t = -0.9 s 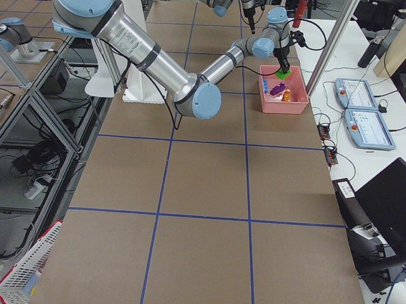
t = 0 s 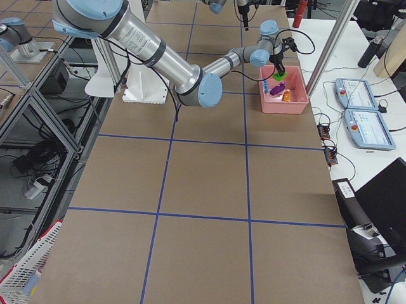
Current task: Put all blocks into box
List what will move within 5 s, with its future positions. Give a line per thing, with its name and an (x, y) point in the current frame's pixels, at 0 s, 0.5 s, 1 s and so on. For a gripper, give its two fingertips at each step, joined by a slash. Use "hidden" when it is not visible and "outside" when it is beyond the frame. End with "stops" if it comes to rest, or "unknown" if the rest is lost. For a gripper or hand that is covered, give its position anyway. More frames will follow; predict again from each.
green block: (279, 76) hidden hidden hidden hidden (272, 96) stops
robot's left gripper: (245, 24)/(246, 32) (243, 24)/(244, 32) (242, 22)/(241, 28) (241, 10)/(239, 17) outside/(239, 4) outside/(238, 2) outside/(236, 3) outside/(233, 1) outside/(228, 0) stops
robot's right gripper: (279, 71)/(282, 76) (280, 66)/(286, 76) (277, 73)/(282, 83) (268, 103)/(274, 115) (265, 123)/(266, 140) (256, 155)/(257, 174) (244, 177)/(246, 198) (236, 188)/(239, 210) (229, 195)/(230, 218) (222, 202)/(224, 226) (221, 199)/(221, 223)

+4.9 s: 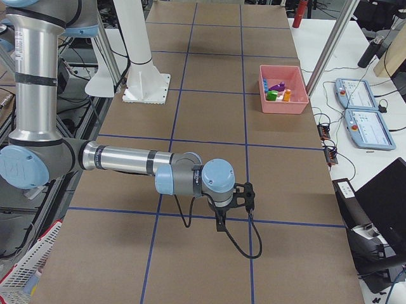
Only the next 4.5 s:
robot's right gripper: (221, 200)/(222, 224) (218, 193)/(218, 217) stops

